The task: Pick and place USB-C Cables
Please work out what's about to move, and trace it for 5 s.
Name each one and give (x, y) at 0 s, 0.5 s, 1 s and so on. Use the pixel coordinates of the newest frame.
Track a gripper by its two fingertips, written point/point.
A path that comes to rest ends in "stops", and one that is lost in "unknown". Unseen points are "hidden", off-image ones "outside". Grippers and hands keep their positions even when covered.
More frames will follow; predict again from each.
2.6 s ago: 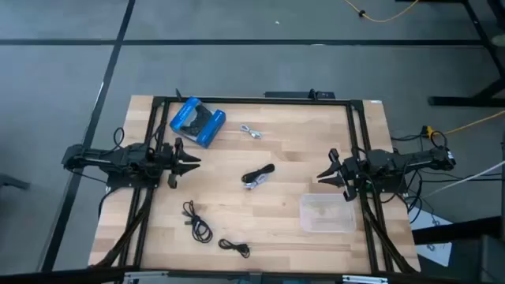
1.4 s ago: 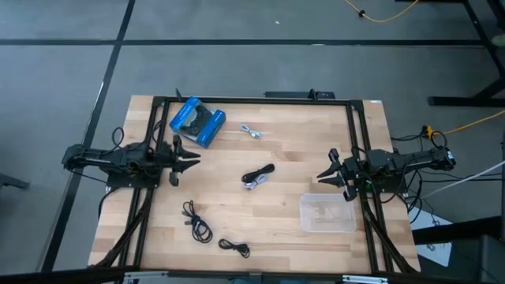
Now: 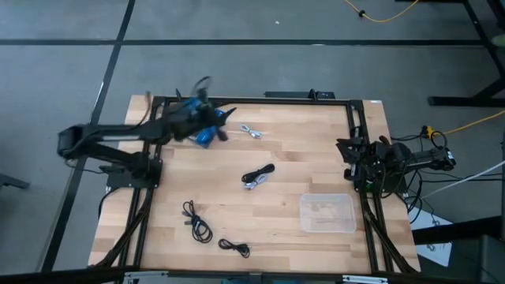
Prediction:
white coiled cable: (251, 132) (251, 132) (251, 132) hidden hidden (301, 160) (309, 176) (315, 194) (318, 200) (319, 199) (320, 207)
robot's left gripper: (236, 101)/(238, 106) (251, 116)/(250, 120) (252, 130)/(251, 134) (250, 133)/(249, 136) (262, 137)/(262, 138) (299, 158)/(299, 159) (321, 189)/(320, 191) (320, 200)/(320, 202) (320, 202)/(319, 205) (321, 196)/(321, 200) (320, 204)/(319, 209)
robot's right gripper: (338, 143)/(338, 139) (333, 146)/(333, 143) (329, 149)/(329, 145) (329, 149)/(329, 145) (328, 149)/(328, 146) (350, 123)/(351, 121) (369, 112)/(371, 109) (365, 113)/(367, 110) stops

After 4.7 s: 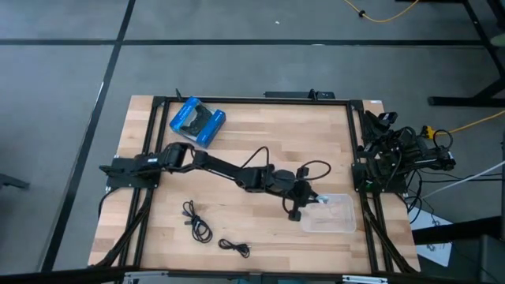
white coiled cable: (319, 199) (320, 207) (316, 220) stops
robot's left gripper: (321, 198)/(320, 202) (321, 203)/(319, 209) (320, 203)/(319, 209) (311, 188)/(310, 194) (285, 172)/(284, 178) (261, 168)/(261, 174) (251, 178)/(253, 183) (256, 185)/(258, 190) (257, 177)/(259, 182) (254, 182)/(256, 187) (253, 184)/(255, 188)
robot's right gripper: (365, 113)/(367, 110) (365, 113)/(367, 110) (365, 113)/(367, 110) (365, 113)/(367, 110) (361, 114)/(363, 111) (360, 114)/(362, 111) (357, 116)/(359, 113) stops

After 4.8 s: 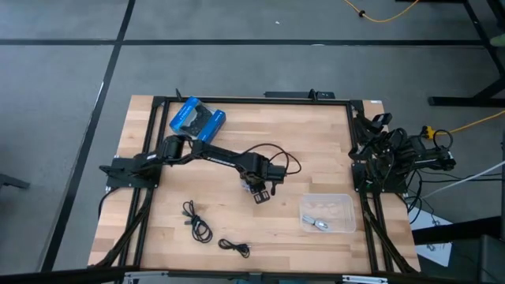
pale lavender coiled cable: (254, 181) (254, 181) (255, 181) hidden (309, 184) (320, 195) (320, 209) stops
robot's left gripper: (253, 183)/(255, 188) (254, 186)/(254, 187) (265, 184)/(265, 185) (289, 186)/(289, 187) (311, 182)/(311, 183) (324, 196)/(324, 197) (321, 210)/(321, 211) (323, 211)/(323, 212) (323, 208)/(323, 214) (325, 202)/(324, 209) (324, 202)/(323, 209)

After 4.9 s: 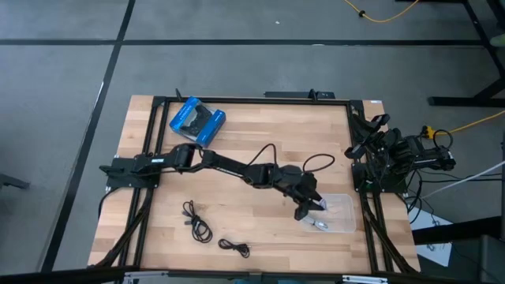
pale lavender coiled cable: (320, 205) (318, 215) (317, 211) stops
robot's left gripper: (324, 202)/(324, 209) (324, 198)/(324, 206) (316, 195)/(314, 199) (304, 179)/(300, 179) (315, 149)/(315, 154) (254, 142)/(257, 150) (229, 162)/(231, 170) (207, 150)/(209, 159) (196, 148)/(198, 156) (190, 159)/(192, 168) (188, 187)/(189, 195)

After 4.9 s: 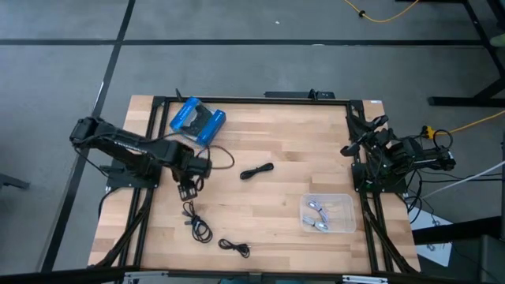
large black coiled cable: (197, 222) (197, 222) (200, 226) (206, 229) (207, 229) (207, 229) (208, 228) (214, 224) (220, 213) (228, 207) (234, 207)
robot's left gripper: (186, 181)/(188, 188) (191, 208)/(190, 217) (197, 217)/(194, 226) (203, 217)/(202, 226) (212, 213)/(208, 222) (216, 205)/(211, 212) (215, 209)/(208, 215) (209, 211)/(204, 219) (210, 211)/(210, 220) (220, 209)/(221, 217) (225, 212)/(225, 212)

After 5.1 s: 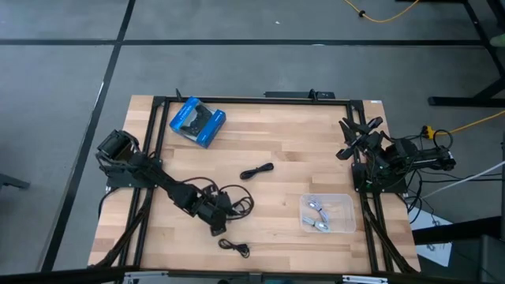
large black coiled cable: (235, 207) (260, 203) (295, 189) (323, 209) (330, 215) stops
robot's left gripper: (226, 212)/(226, 212) (250, 204)/(250, 204) (284, 190)/(284, 190) (316, 207)/(316, 207) (324, 206)/(323, 210) (325, 203)/(324, 209) (292, 185)/(292, 191) (254, 161)/(254, 166) (238, 161)/(239, 166) (224, 159)/(226, 165) (231, 216)/(230, 223)
robot's right gripper: (340, 121)/(343, 119) (340, 121)/(343, 119) (345, 118)/(347, 115) (348, 115)/(350, 113) (350, 113)/(353, 111) (350, 114)/(353, 111) (349, 115)/(352, 113) (346, 117)/(348, 115) stops

